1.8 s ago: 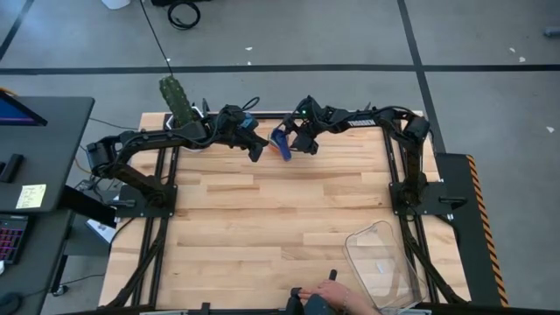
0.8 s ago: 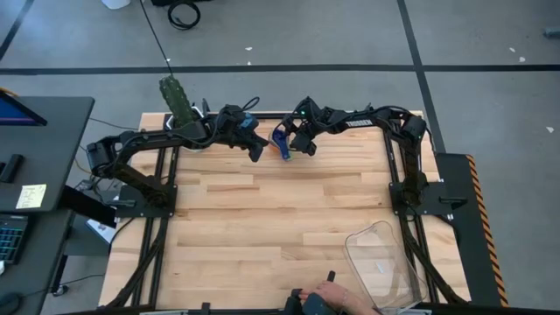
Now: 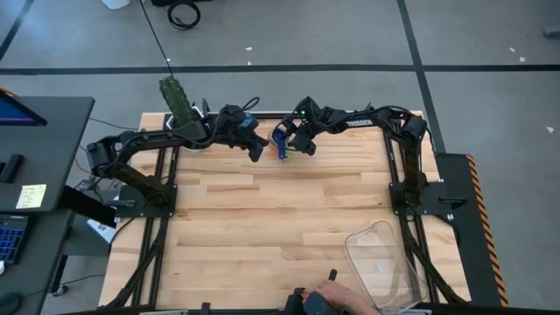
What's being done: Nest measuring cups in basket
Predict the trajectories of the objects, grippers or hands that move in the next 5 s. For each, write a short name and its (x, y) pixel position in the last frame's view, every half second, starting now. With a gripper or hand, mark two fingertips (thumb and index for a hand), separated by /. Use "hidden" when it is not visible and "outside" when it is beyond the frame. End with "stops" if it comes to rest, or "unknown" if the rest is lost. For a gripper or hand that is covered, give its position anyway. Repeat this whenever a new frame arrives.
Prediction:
dark blue measuring cup: (280, 142) (280, 142) (279, 141) (281, 141) (281, 140) (282, 140) (285, 143) (288, 145) (294, 150) (303, 158) (315, 165)
green measuring cup: (281, 144) (281, 143) (281, 143) (283, 143) (283, 142) (283, 142) (286, 144) (288, 146) (294, 151) (303, 161) (314, 168)
yellow measuring cup: hidden hidden hidden (282, 143) (282, 142) (283, 142) (284, 143) (286, 145) (292, 151) (301, 159) (311, 168)
light blue measuring cup: (279, 144) (279, 143) (279, 143) (281, 143) (281, 142) (282, 142) (283, 144) (285, 146) (291, 151) (300, 160) (306, 172)
orange measuring cup: (278, 145) (278, 145) (278, 144) (277, 143) (277, 142) (277, 142) (280, 144) (283, 146) (289, 151) (297, 159) hidden
human hand: (305, 298)/(302, 293) (305, 298)/(302, 293) (305, 297)/(302, 292) (306, 297)/(303, 292) (307, 298)/(303, 293) (307, 298)/(304, 293) (316, 305)/(311, 300) (325, 312)/(318, 306) (347, 313)/(344, 312) outside outside
robot's right gripper: (286, 145)/(281, 140) (286, 145)/(281, 139) (286, 144)/(281, 138) (286, 143)/(282, 139) (286, 143)/(282, 140) (286, 142)/(283, 138) (288, 144)/(285, 140) (293, 147)/(290, 144) (300, 153)/(296, 149) (310, 161)/(306, 157) (323, 170)/(319, 166)

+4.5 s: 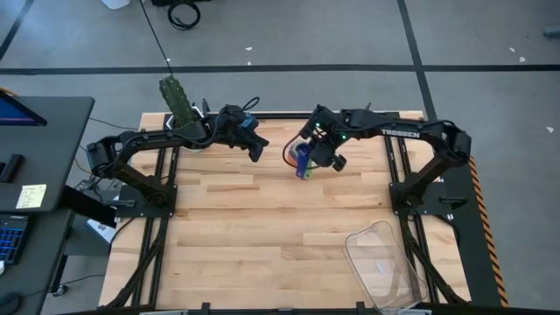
dark blue measuring cup: (303, 158) (315, 165) (328, 171) (329, 172) (327, 170) (335, 174) stops
green measuring cup: (303, 161) (314, 168) (325, 174) (307, 226) (302, 235) stops
yellow measuring cup: (301, 159) (311, 168) (321, 177) (351, 220) (352, 209) stops
light blue measuring cup: (300, 160) (306, 172) (312, 185) (300, 175) stops
orange measuring cup: (297, 159) hidden hidden (304, 175) stops
robot's right gripper: (310, 161)/(306, 157) (323, 170)/(319, 166) (333, 173)/(331, 171) (335, 174)/(334, 173) (334, 172)/(333, 171) (344, 175)/(343, 174) (343, 175)/(342, 174) (340, 174)/(337, 170) (323, 159)/(321, 154) (311, 156)/(308, 151) (301, 157)/(298, 153)

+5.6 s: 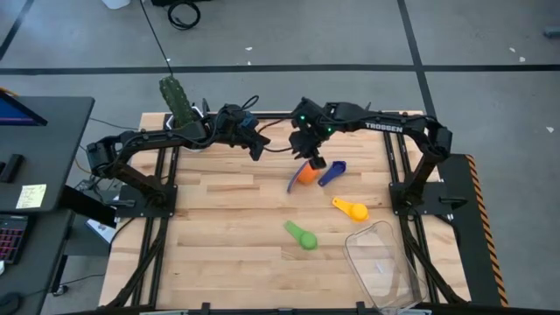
light blue measuring cup: (300, 175) (300, 175) (300, 175) (300, 175) hidden hidden hidden (295, 162) (295, 163) (294, 165) (290, 168)
orange measuring cup: (304, 175) (304, 175) (306, 175) (306, 175) (306, 175) (306, 174) (304, 170) (300, 166) (297, 166) hidden hidden
robot's left gripper: (270, 141)/(271, 141) (259, 146)/(259, 146) (257, 148)/(258, 148) (258, 150)/(258, 150) stops
robot's right gripper: (294, 160)/(292, 155) (299, 176)/(295, 172) (292, 181)/(288, 177) (293, 184)/(288, 179) (293, 188)/(287, 183) (295, 185)/(291, 181) (285, 175)/(283, 173) (273, 158)/(272, 156) (277, 164)/(276, 162) (275, 170)/(273, 163) (269, 170)/(268, 161)

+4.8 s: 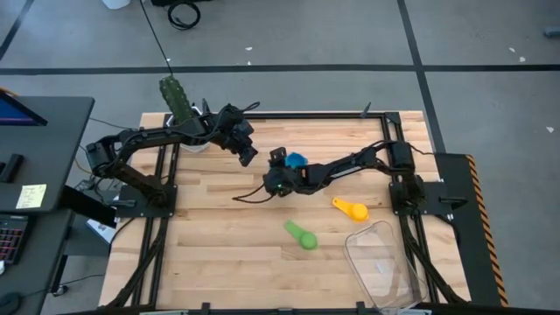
yellow measuring cup: (352, 209) (352, 209) (352, 209) (352, 209) (352, 209) (352, 209) (352, 209) (353, 208) (353, 207) (346, 198) (327, 180)
light blue measuring cup: (293, 166) (281, 174) stops
robot's right gripper: (271, 169)/(269, 161) (275, 167)/(275, 156) (307, 165)/(308, 154) (337, 176)/(338, 165) (339, 195)/(340, 186) (338, 200)/(339, 191) (335, 208)/(336, 199) (335, 206)/(336, 200) (336, 202)/(336, 201) (329, 188)/(329, 188) (316, 175)/(316, 174)

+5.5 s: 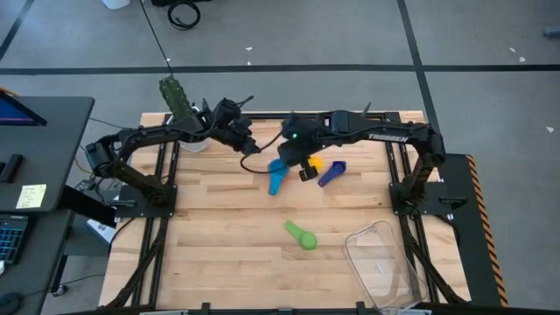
yellow measuring cup: (308, 162) hidden hidden hidden (274, 171) stops
robot's left gripper: (262, 151)/(262, 151) (254, 138)/(254, 138) (243, 124)/(243, 124) (243, 123)/(243, 123) (243, 123)/(243, 123) (243, 124)/(243, 124) (244, 133)/(244, 133) (250, 163)/(250, 163) (259, 193)/(259, 193) (268, 204)/(268, 204) (269, 205)/(270, 208)
robot's right gripper: (286, 160)/(286, 159) (264, 157)/(264, 156) (258, 157)/(258, 157) (262, 166)/(261, 166) (264, 175)/(262, 172) (261, 176)/(259, 170) (270, 154)/(272, 147) (310, 200)/(308, 195) (342, 210)/(340, 205) stops

